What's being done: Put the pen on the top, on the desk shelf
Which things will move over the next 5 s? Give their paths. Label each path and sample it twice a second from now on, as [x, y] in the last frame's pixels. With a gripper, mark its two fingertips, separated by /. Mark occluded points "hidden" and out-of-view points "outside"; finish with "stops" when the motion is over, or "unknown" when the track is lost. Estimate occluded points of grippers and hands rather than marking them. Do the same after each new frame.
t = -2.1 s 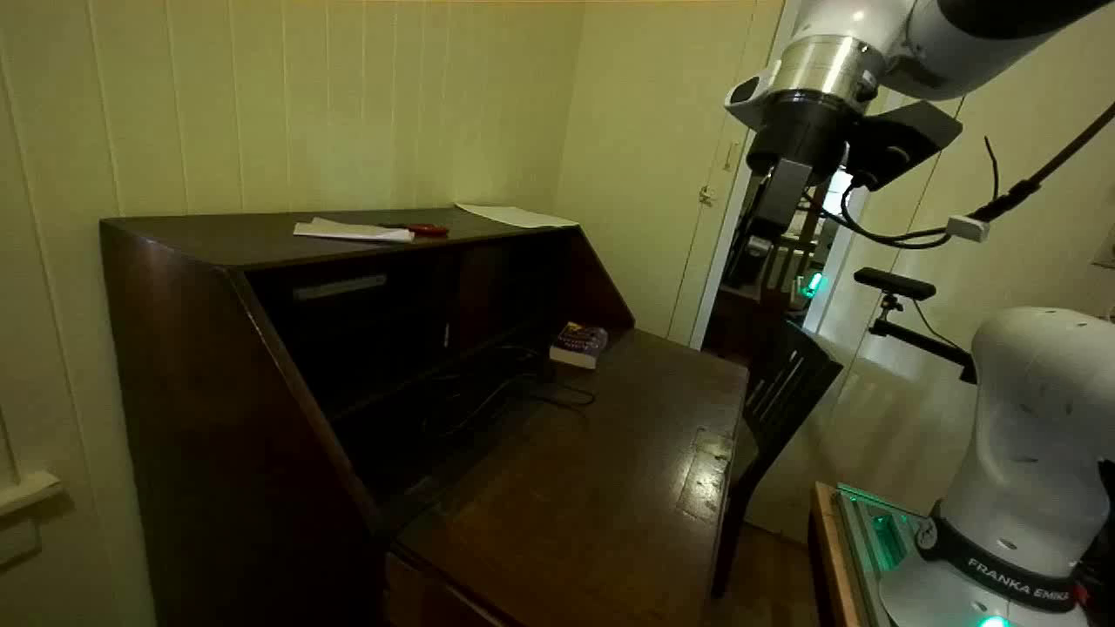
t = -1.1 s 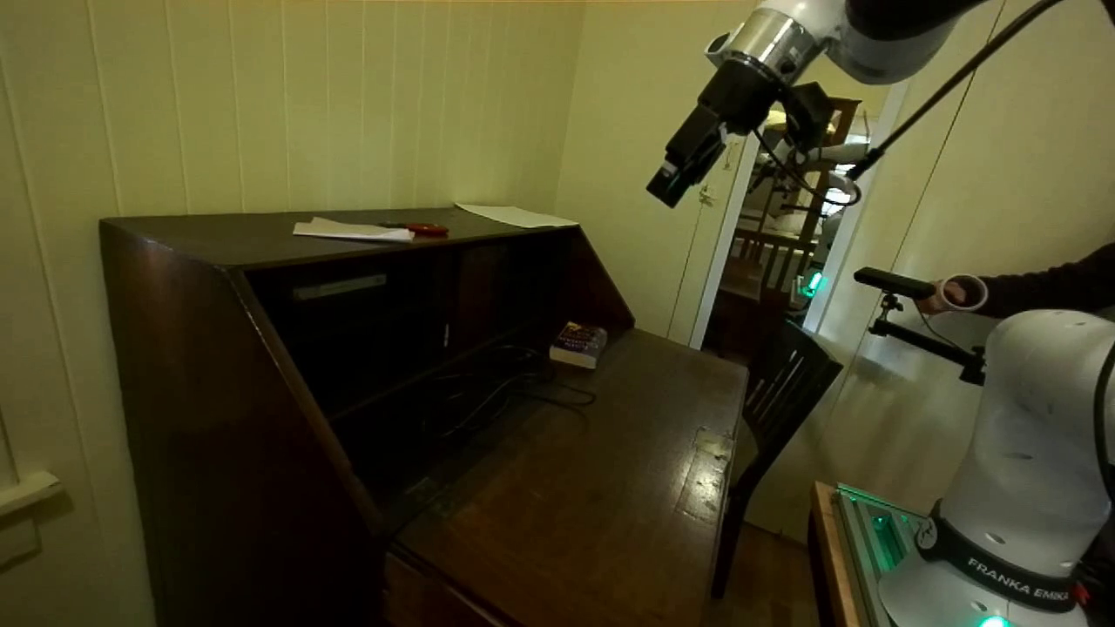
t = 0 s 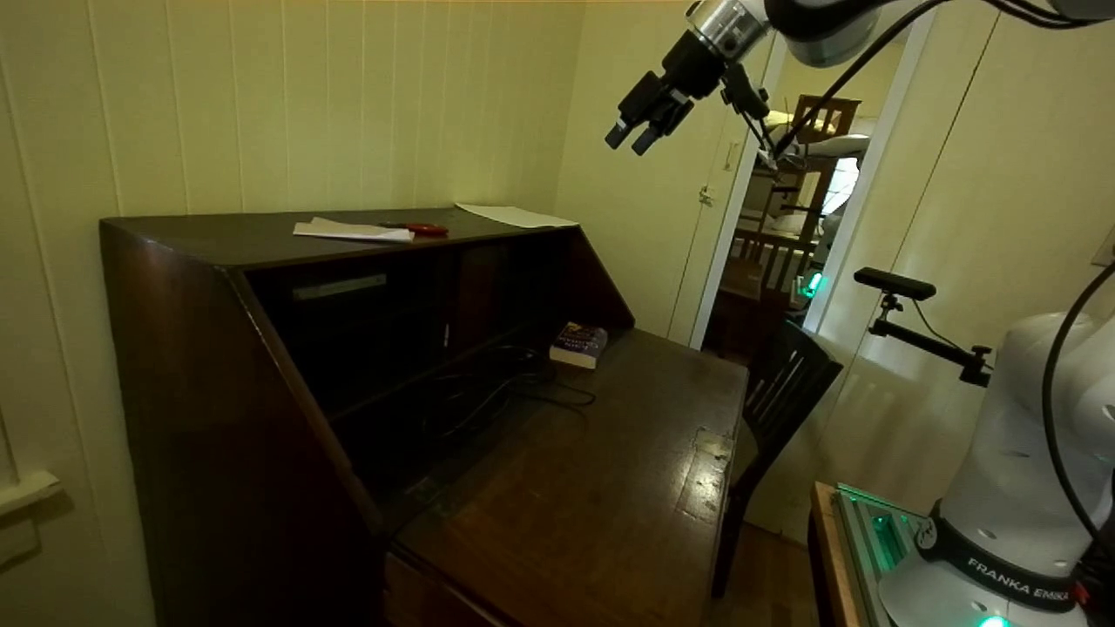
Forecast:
gripper: [635, 150]/[610, 144] [586, 94]/[569, 101] [530, 94]/[520, 99] [528, 94]/[518, 99] [500, 169]/[489, 179] [487, 177]/[476, 188] [475, 190]/[470, 203] [463, 208]/[461, 222] [447, 210]/[446, 224] [445, 219]/[441, 232] [442, 229]/[439, 235]

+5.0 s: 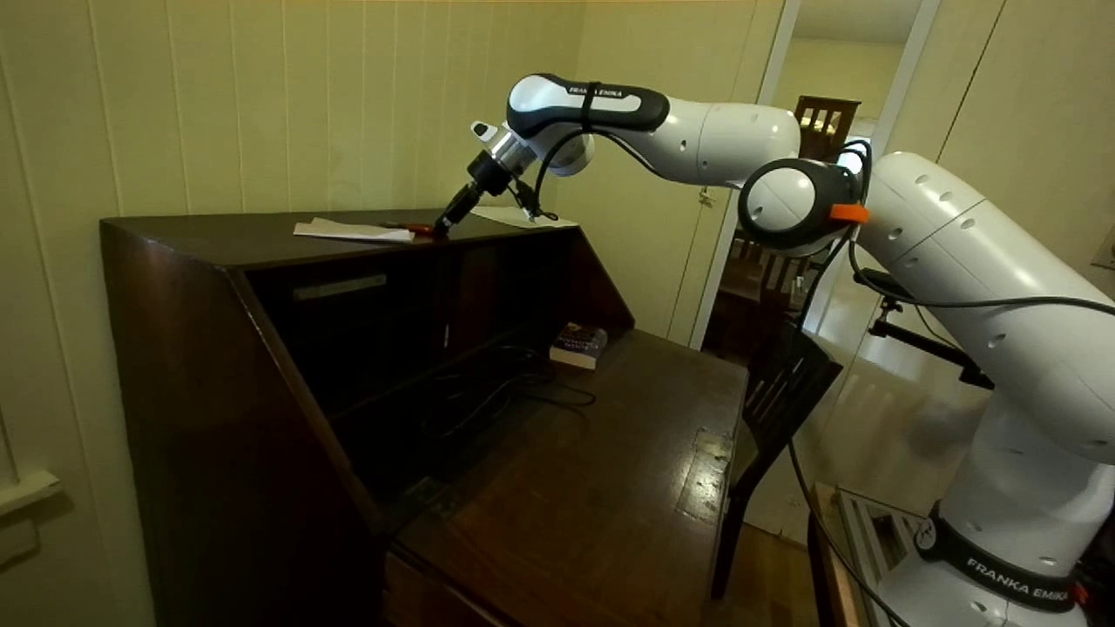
red pen: [416, 228] [433, 213] [449, 200] [457, 195] [473, 203] [497, 224] [521, 244] [539, 268] [557, 293] [537, 293] [514, 291]
gripper: [442, 229]/[439, 235] [447, 228]/[446, 231] [479, 193]/[477, 196] [482, 198]/[477, 197] [506, 178]/[495, 176] [531, 199]/[520, 198] [554, 232]/[542, 233] [591, 281]/[578, 288] [597, 284]/[584, 291] [568, 275]/[555, 281] [548, 281]/[534, 289]

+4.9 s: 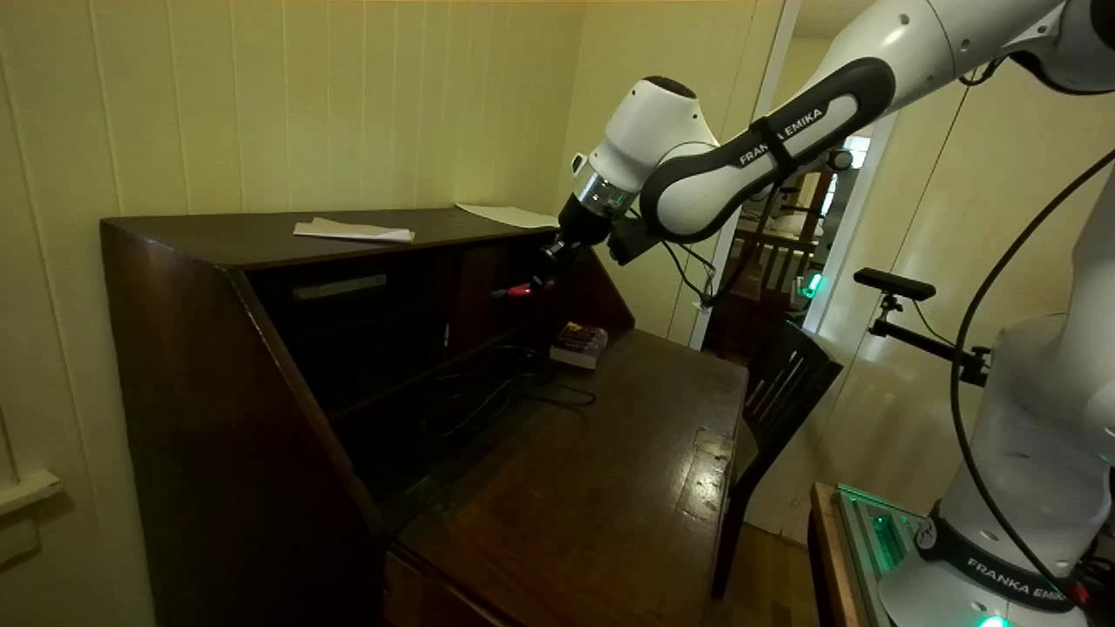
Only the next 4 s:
red pen: [517, 291] [506, 293] [487, 277] hidden hidden hidden hidden hidden [523, 361]
gripper: [549, 282]/[535, 290] [538, 285]/[522, 292] [502, 272]/[482, 278] [488, 294]/[468, 303] [494, 293]/[474, 302] [492, 291]/[473, 301] [495, 291]/[477, 302] [501, 297]/[485, 307] [526, 286]/[511, 295]

